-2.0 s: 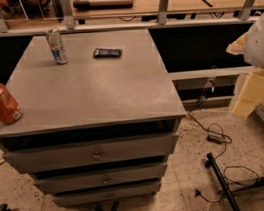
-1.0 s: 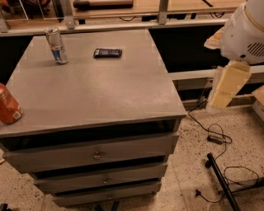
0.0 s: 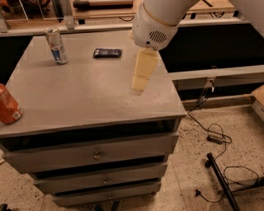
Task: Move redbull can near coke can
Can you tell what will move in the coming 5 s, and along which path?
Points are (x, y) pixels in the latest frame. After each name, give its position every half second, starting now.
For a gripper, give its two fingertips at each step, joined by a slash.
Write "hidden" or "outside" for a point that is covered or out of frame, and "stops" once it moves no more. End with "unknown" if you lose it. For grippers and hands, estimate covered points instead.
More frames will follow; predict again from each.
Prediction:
robot gripper with yellow fingers: (136, 93)/(129, 36) (133, 89)/(127, 33) (122, 75)/(117, 24) (105, 56)/(104, 12) (87, 40)/(92, 1) (79, 36)/(87, 0) (58, 22)/(72, 0) (49, 7)/(65, 0) (48, 15)/(62, 0) (47, 27)/(60, 5) (49, 42)/(63, 20)

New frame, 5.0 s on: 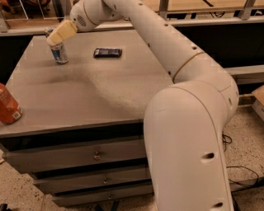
robot gripper with yellow fingers: (49, 42)/(63, 20) (45, 49)/(57, 27) (41, 47)/(51, 29) (41, 47)/(50, 31) (38, 51)/(52, 29) (34, 50)/(48, 29) (34, 44)/(43, 30) (36, 42)/(42, 32) (36, 39)/(42, 29) (36, 36)/(43, 26) (34, 37)/(41, 27)

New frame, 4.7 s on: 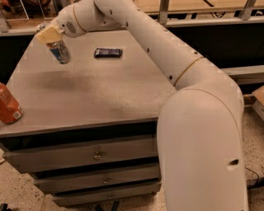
silver and blue Red Bull can: (54, 43) (51, 44) (44, 46) (32, 45) (27, 50) (26, 59) (26, 68) (26, 77) (25, 83) (25, 87) (25, 87)
robot gripper with yellow fingers: (36, 37)/(43, 26) (33, 37)/(40, 27) (26, 38)/(33, 27) (13, 37)/(21, 25) (8, 43)/(16, 30) (7, 52)/(16, 38) (7, 63)/(16, 48) (7, 73)/(15, 57) (4, 81)/(13, 61) (4, 91)/(16, 59) (12, 92)/(27, 53)

